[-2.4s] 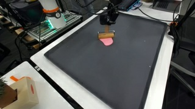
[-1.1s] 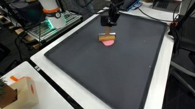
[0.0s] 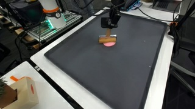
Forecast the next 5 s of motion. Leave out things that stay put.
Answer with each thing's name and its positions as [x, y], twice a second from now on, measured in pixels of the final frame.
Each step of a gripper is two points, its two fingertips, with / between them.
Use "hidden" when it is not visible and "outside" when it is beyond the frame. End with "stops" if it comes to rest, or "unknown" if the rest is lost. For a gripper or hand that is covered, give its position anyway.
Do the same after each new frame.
wooden roller: [108, 37] [108, 41] [108, 45] [108, 47] [109, 43] [109, 40] [106, 30] [103, 21] [102, 18] [104, 21] [105, 29]
gripper: [110, 29]/[109, 25] [110, 30]/[109, 26] [110, 31]/[109, 27] [109, 39]/[109, 35] [109, 40]/[109, 36] [108, 30]/[109, 27] [104, 14]/[106, 12] [101, 3]/[101, 1] [101, 3]/[101, 1] [101, 9]/[101, 5] [100, 21]/[101, 14]

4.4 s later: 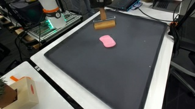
wooden roller: [104, 20] [105, 27] [104, 34] [104, 38] [104, 40] [103, 42] [105, 39] [107, 36] [109, 32] [110, 26] [110, 22]
gripper: [101, 8]/[101, 3] [101, 19]/[101, 12] [99, 28]/[100, 20] [99, 34]/[100, 25] [97, 38]/[99, 29] [98, 40]/[99, 31] [101, 39]/[102, 30] [105, 35]/[107, 27] [108, 26]/[110, 19] [111, 16]/[112, 10] [112, 8]/[113, 5]

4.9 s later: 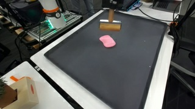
wooden roller: [111, 22] [109, 20] [110, 21] [112, 18] [115, 15] [117, 19] [118, 22] [117, 23] [117, 24] [117, 24] [119, 23]
gripper: [112, 9]/[113, 6] [111, 6]/[111, 3] [111, 6]/[111, 4] outside outside [122, 5]/[120, 6] [123, 9]/[122, 10] [122, 10]/[122, 11] [122, 11]/[122, 12] [122, 11]/[122, 13] [123, 10]/[124, 11]

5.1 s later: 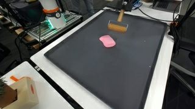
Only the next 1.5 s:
wooden roller: [119, 23] [120, 18] [120, 13] [116, 8]
gripper: [123, 9]/[124, 11] [125, 2]/[126, 4] outside outside

